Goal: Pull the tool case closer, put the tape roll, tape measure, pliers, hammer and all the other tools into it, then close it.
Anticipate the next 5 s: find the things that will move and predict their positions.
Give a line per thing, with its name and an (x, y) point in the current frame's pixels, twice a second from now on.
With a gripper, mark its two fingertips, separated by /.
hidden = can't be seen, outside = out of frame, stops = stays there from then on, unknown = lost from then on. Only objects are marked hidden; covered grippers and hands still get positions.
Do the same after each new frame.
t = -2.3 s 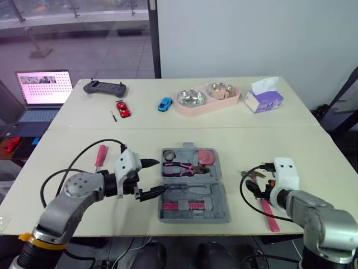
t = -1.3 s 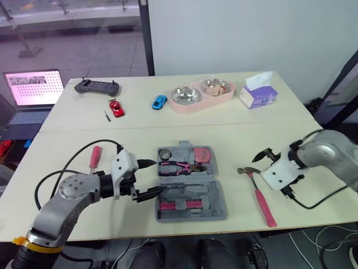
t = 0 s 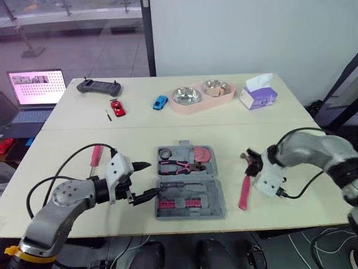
pink-handled hammer: (247, 180) (252, 169) (251, 186) (249, 187) (248, 188) (246, 188) (248, 187) (213, 178) (196, 184) (190, 186) (188, 190)
left gripper: (152, 164)/(162, 189) (156, 163)/(166, 187) (156, 162)/(166, 186) (154, 165)/(164, 189) (153, 167)/(162, 191) (152, 168)/(161, 192) (152, 162)/(161, 187) (136, 169)/(139, 197) (130, 178)/(131, 208) (129, 183)/(131, 213) (131, 183)/(132, 213)
right gripper: (246, 173)/(248, 165) (252, 177)/(255, 174) (248, 190)/(252, 186) (244, 194)/(262, 193) (243, 196)/(257, 194) (242, 197)/(253, 195) (245, 195)/(253, 193) (220, 181)/(222, 177) (207, 187)/(207, 181) (202, 190)/(202, 184) (199, 193)/(199, 187)

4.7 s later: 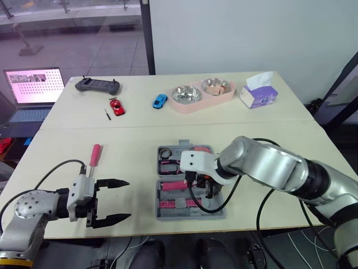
pink-handled hammer: (189, 185) (187, 193) (187, 195) (187, 197) (187, 197) (187, 197) (195, 187) (208, 170) (219, 168) (228, 174) (237, 179)
right gripper: (201, 189)/(201, 183) (198, 196)/(198, 190) (197, 199)/(198, 192) (196, 202)/(197, 193) (199, 205)/(200, 192) (199, 202)/(201, 193) (205, 191)/(207, 185) (216, 176)/(218, 170) (223, 175)/(227, 170) (228, 182)/(235, 179) (234, 187)/(242, 186)

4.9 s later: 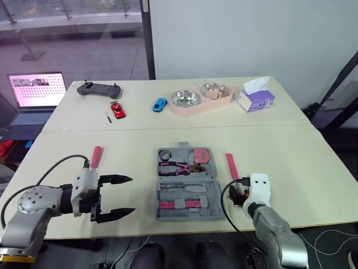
pink-handled hammer: (236, 179) (239, 177) (207, 171) (196, 176) (192, 184) (190, 189) (188, 191) stops
right gripper: (233, 188)/(241, 187) (237, 184)/(244, 183) (214, 176)/(218, 170) (206, 180)/(208, 173) (203, 187)/(204, 181) (202, 191)/(202, 185) (200, 193)/(200, 187) (199, 194)/(199, 188) stops

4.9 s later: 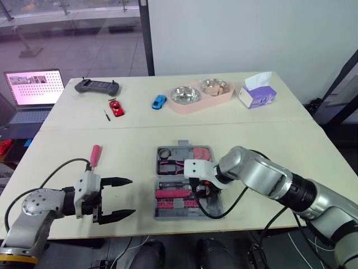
left gripper: (133, 182)/(136, 210) (134, 179)/(136, 208) (134, 179)/(136, 208) (133, 180)/(136, 208) (132, 180)/(135, 209) (118, 179)/(124, 205) (73, 186)/(84, 206) (64, 192)/(77, 211) (91, 172)/(90, 188) (106, 166)/(93, 171) (109, 164)/(95, 166)
right gripper: (199, 196)/(199, 189) (199, 193)/(200, 188) (180, 190)/(182, 187) (182, 194)/(184, 191) (183, 195)/(184, 192) (211, 188)/(213, 185) (277, 202)/(291, 194) (287, 208)/(308, 196) (222, 177)/(236, 156) (201, 175)/(211, 150) (200, 177)/(210, 154)

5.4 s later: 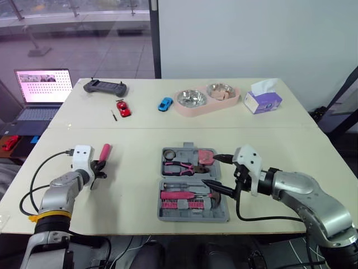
pink-handled screwdriver: (100, 165) (103, 170) (114, 184) (124, 197) (124, 198) (124, 198) (124, 197) (124, 194) (115, 187) (122, 192) (125, 193)
left gripper: (105, 162)/(97, 163) (108, 165)/(101, 166) (119, 178)/(112, 179) (130, 191)/(121, 192) (132, 189)/(115, 191) (125, 178)/(107, 179) (123, 175)/(107, 176) (127, 184)/(117, 184) (119, 186)/(113, 189) (129, 185)/(125, 189) (131, 184)/(125, 185)
right gripper: (201, 180)/(212, 157) (207, 180)/(218, 157) (211, 183)/(222, 159) (214, 185)/(225, 161) (216, 183)/(228, 159) (212, 179)/(225, 155) (210, 176)/(225, 153) (211, 176)/(228, 154) (210, 175)/(227, 153) stops

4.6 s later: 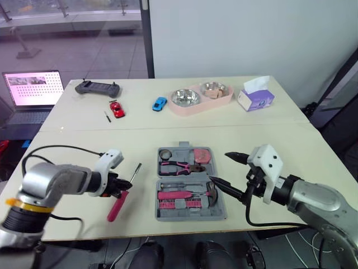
pink-handled screwdriver: (124, 193) (125, 193) (126, 194) (127, 193) (128, 193) (130, 192) (135, 191) (139, 190) (158, 200) (182, 208) (189, 211)
left gripper: (132, 184)/(128, 188) (133, 184)/(125, 185) (144, 185)/(124, 185) (144, 188)/(124, 188) (143, 192)/(124, 192) (144, 192)/(128, 193) (145, 187)/(137, 192) (147, 183)/(147, 191) (160, 194)/(162, 202) (181, 204)/(182, 212) (188, 207)/(189, 215)
right gripper: (209, 177)/(224, 154) (209, 177)/(225, 155) (211, 179)/(226, 157) (213, 186)/(225, 162) (216, 194)/(224, 168) (218, 197)/(225, 170) (221, 192)/(228, 166) (223, 187)/(231, 163) (225, 189)/(234, 165) (225, 190)/(234, 165) (225, 192)/(234, 168)

